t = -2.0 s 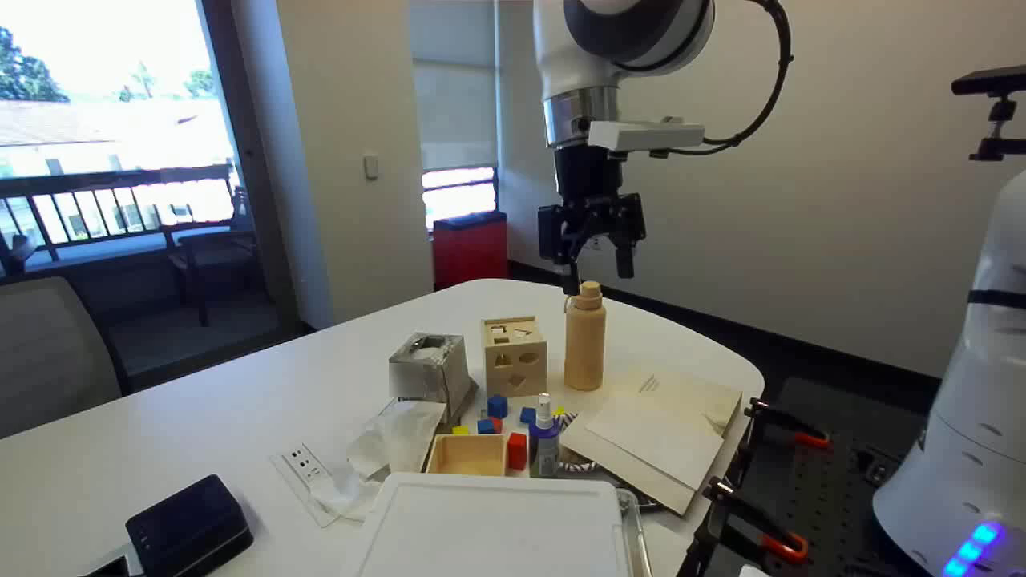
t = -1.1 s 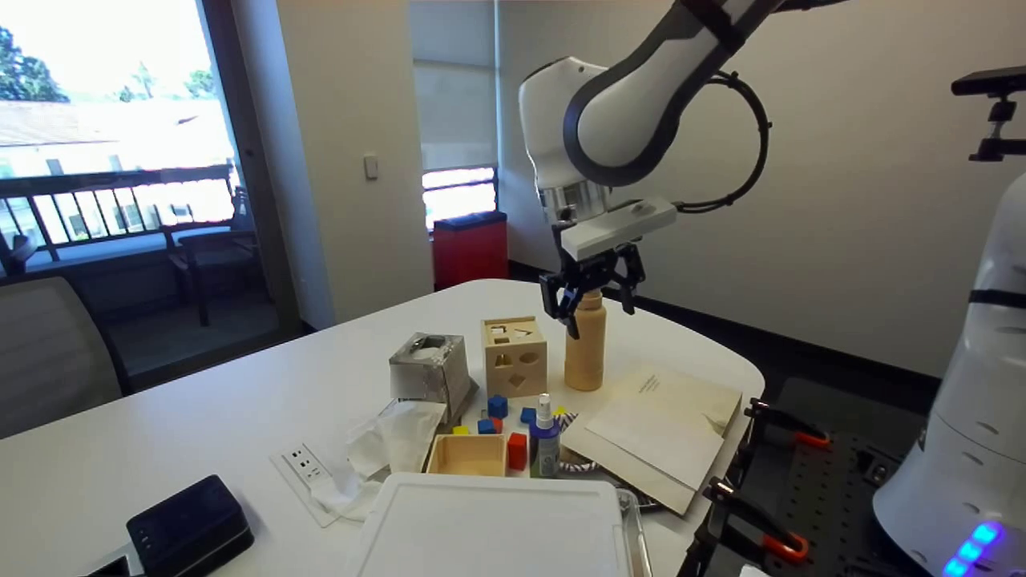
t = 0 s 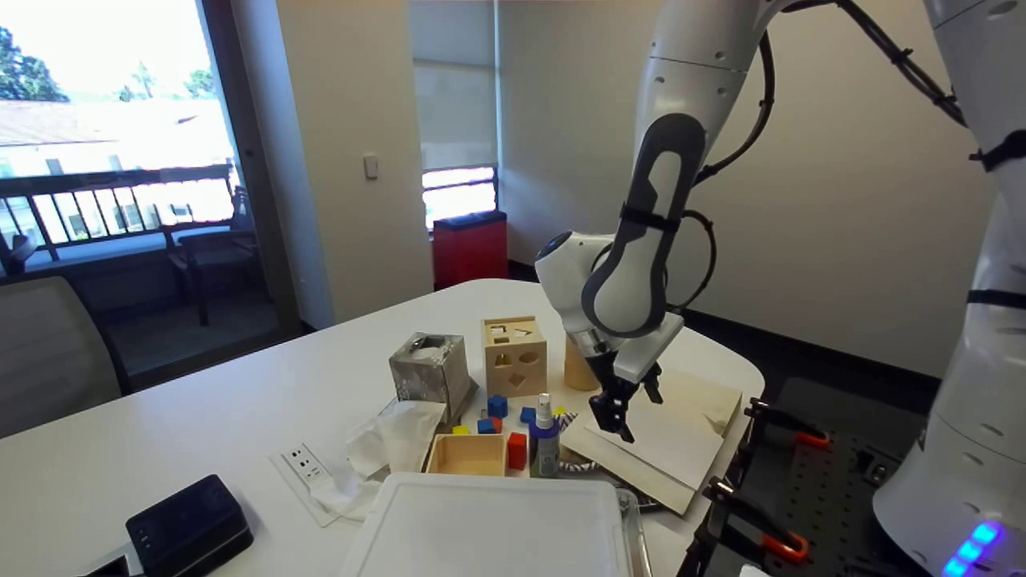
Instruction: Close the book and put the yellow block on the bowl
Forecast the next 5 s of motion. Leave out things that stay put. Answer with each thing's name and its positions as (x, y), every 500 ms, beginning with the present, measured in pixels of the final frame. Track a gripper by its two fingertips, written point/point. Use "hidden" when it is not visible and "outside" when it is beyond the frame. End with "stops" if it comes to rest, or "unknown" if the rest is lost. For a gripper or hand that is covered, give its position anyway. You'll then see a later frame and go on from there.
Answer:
blue hardcover textbook: (654, 434) (654, 434) (654, 434) (654, 434) (654, 434) (656, 431) (662, 415) (667, 404) (671, 395) (673, 394) (673, 404)
gripper: (654, 404)/(629, 439) (644, 435)/(625, 475) (633, 442)/(614, 482) (626, 438)/(606, 477) (622, 429)/(601, 468) (624, 420)/(601, 458) (629, 394)/(603, 430) (639, 355)/(609, 385) (660, 317)/(626, 342) (694, 308)/(656, 328) (672, 327)/(633, 345)

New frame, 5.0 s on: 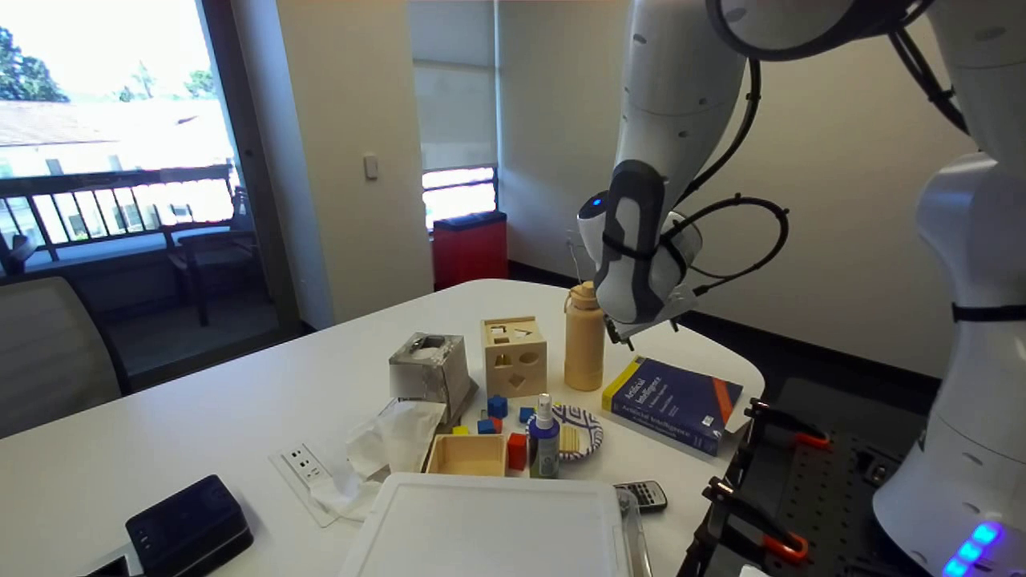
gripper: (672, 327)/(633, 345) (596, 366)/(554, 378) (550, 376)/(507, 380) (550, 378)/(510, 380) (559, 385)/(519, 389) (568, 392)/(530, 397) (570, 397)/(532, 403) stops

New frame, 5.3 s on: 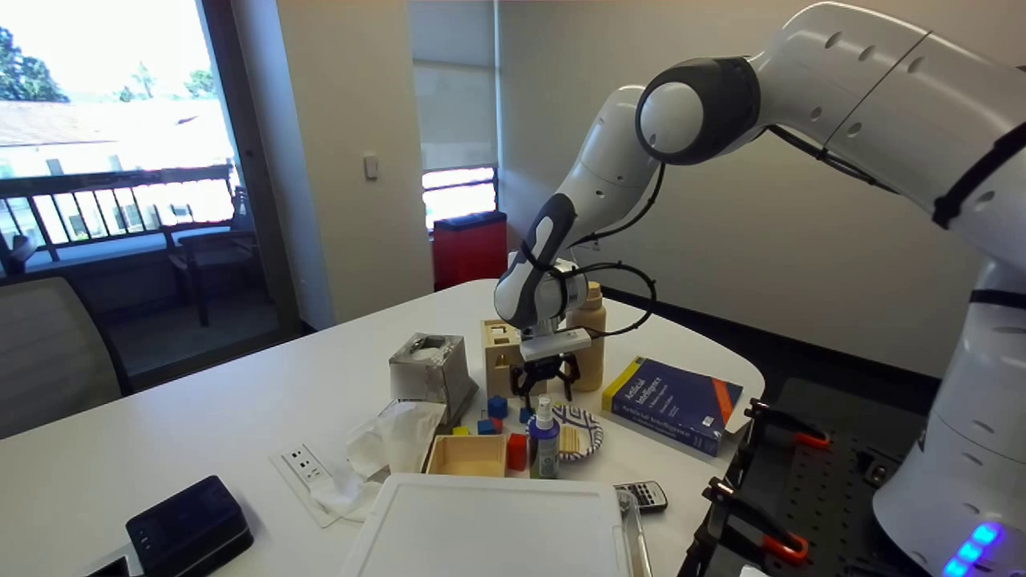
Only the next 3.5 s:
yellow rectangular block: hidden hidden (547, 407) (539, 395) (547, 386) (554, 398) (561, 414) (567, 428)
gripper: (567, 399)/(531, 409) (561, 402)/(535, 409) (559, 401)/(534, 408) (549, 384)/(524, 390) (556, 376)/(530, 382) (581, 383)/(554, 390) (581, 399)/(553, 407) (584, 396)/(544, 406)

